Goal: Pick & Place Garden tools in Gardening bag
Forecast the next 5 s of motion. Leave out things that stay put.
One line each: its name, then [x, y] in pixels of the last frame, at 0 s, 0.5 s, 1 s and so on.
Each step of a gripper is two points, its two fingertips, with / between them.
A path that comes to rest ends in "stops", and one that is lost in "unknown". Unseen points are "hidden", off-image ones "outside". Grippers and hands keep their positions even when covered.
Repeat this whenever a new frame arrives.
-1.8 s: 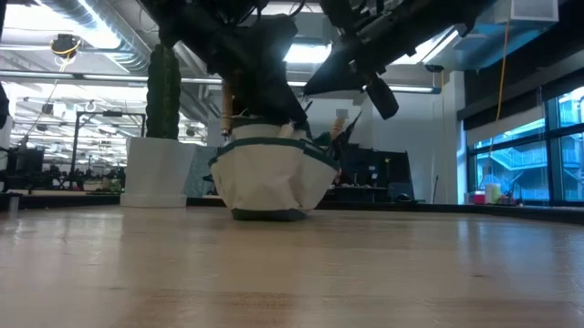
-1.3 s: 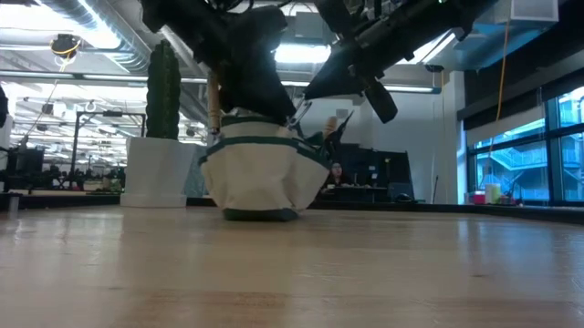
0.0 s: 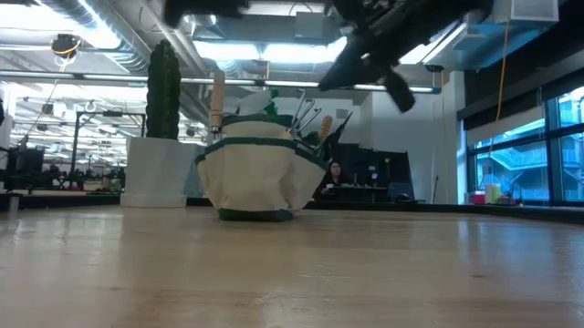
white spray bottle with green nozzle: [255, 108] [255, 108] [255, 108] [255, 108] [255, 108] [255, 107] [284, 104] [272, 100] [267, 101] stops
robot's left gripper: [247, 14]/[252, 6] [172, 80]/[173, 80] [191, 116]/[191, 116] [197, 121]/[198, 121] [198, 134]/[198, 134] [219, 143]/[219, 143] [253, 138]/[253, 138] [255, 123]/[255, 123] [226, 102]/[226, 101] [219, 75]/[219, 75] [222, 7]/[222, 6]
robot's right gripper: [316, 89]/[316, 89] [364, 128]/[364, 128] [348, 135]/[348, 135] [334, 134]/[334, 134] [326, 151]/[326, 151] [315, 145]/[315, 145] [308, 145]/[308, 145] [295, 136]/[295, 136] [296, 99]/[296, 99] outside outside

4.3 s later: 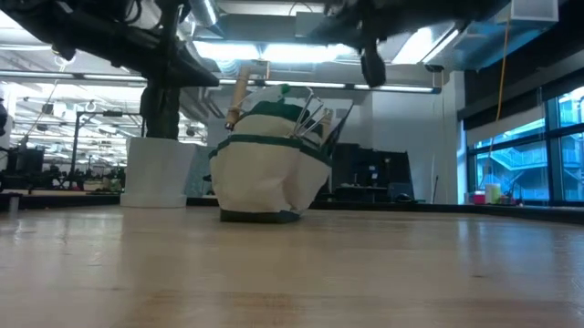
robot's left gripper: [219, 83]/[220, 82] [222, 38]/[222, 37] [228, 21]/[228, 20] [247, 29]/[247, 29] [286, 23]/[286, 23] [288, 20]/[288, 19] [287, 21]/[287, 21] [287, 21]/[287, 21] outside outside outside
robot's right gripper: [305, 43]/[305, 43] outside outside outside [476, 4]/[476, 4] [475, 46]/[475, 47] [483, 63]/[483, 63] [482, 75]/[482, 75] stops

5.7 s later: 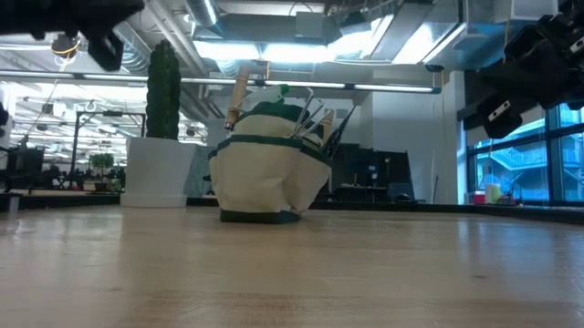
robot's left gripper: [143, 2]/[143, 2] [141, 35]/[140, 35] [143, 54]/[142, 54] [149, 79]/[149, 79] stops

